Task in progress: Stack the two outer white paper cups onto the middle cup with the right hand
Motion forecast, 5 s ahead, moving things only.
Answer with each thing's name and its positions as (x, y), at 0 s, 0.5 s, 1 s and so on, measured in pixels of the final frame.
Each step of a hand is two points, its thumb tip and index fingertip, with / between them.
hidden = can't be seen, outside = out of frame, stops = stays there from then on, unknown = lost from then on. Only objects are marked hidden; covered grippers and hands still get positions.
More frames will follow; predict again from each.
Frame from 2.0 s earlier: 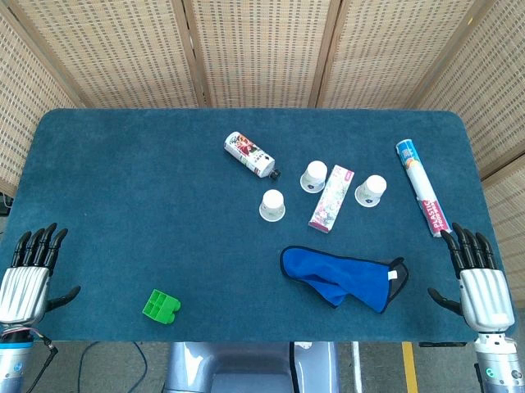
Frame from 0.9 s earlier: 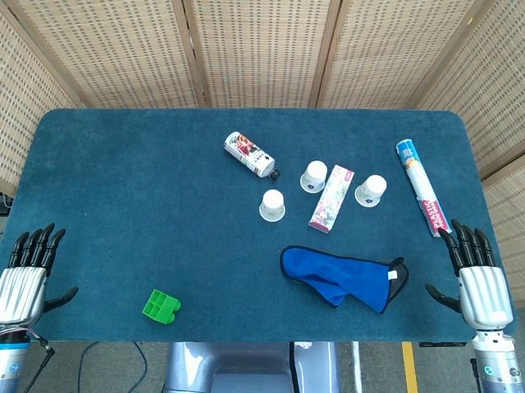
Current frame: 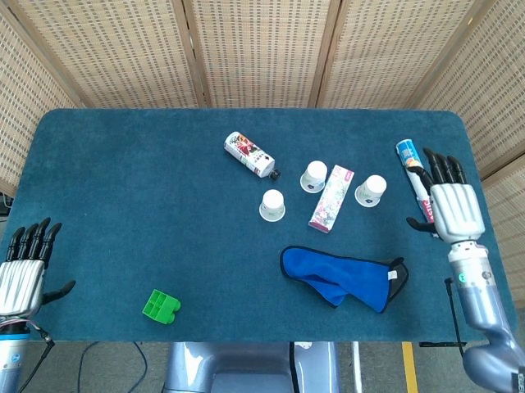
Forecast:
white paper cup: (370, 192) (370, 192) (370, 192) (370, 192) (367, 190) (358, 184) (338, 173) (328, 167) (322, 166) (316, 168) (312, 173)
left robot hand: (75, 282)/(61, 223) (69, 276)/(51, 219) (71, 277)/(55, 219) (73, 276)/(58, 219) (74, 276)/(61, 219) (76, 277)/(64, 219) (79, 278)/(67, 222) (78, 278)/(67, 222) (79, 279)/(69, 222) stops
right robot hand: (407, 219)/(408, 169) (392, 196)/(391, 151) (388, 201)/(385, 161) (384, 202)/(381, 167) (375, 200)/(374, 171) (364, 193)/(363, 168) (345, 185)/(342, 159) (333, 179)/(331, 153) (328, 177)/(326, 151) (323, 176)/(320, 146) (319, 184)/(312, 144)

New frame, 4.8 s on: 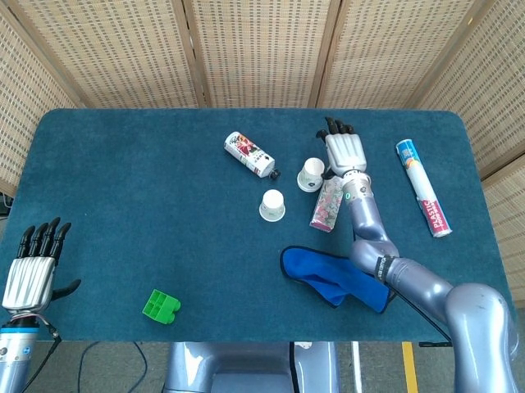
white paper cup: (272, 205) (272, 205) (272, 205) (272, 205) (272, 205) (272, 207) (270, 206) (280, 188) (297, 172) (311, 164) (315, 163)
left robot hand: (80, 280)/(70, 223) (83, 282)/(74, 225) (84, 285)/(75, 228) (82, 284)/(72, 227) (87, 285)/(79, 228) (88, 284)/(80, 227) (88, 284)/(80, 227) (88, 285)/(81, 228) (90, 286)/(84, 229) stops
right robot hand: (322, 176)/(317, 136) (314, 193)/(307, 153) (285, 227)/(272, 188) (277, 216)/(265, 179) (280, 218)/(269, 182) (278, 218)/(270, 189) (275, 216)/(268, 191) (285, 199)/(280, 173) (302, 183)/(298, 158) (315, 176)/(313, 150) (323, 172)/(320, 145)

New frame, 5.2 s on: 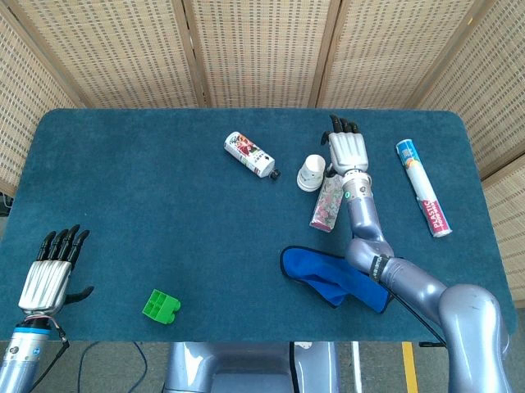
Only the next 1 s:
right robot hand: (326, 174)/(322, 143) (333, 181)/(330, 138) (395, 225)/(402, 167)

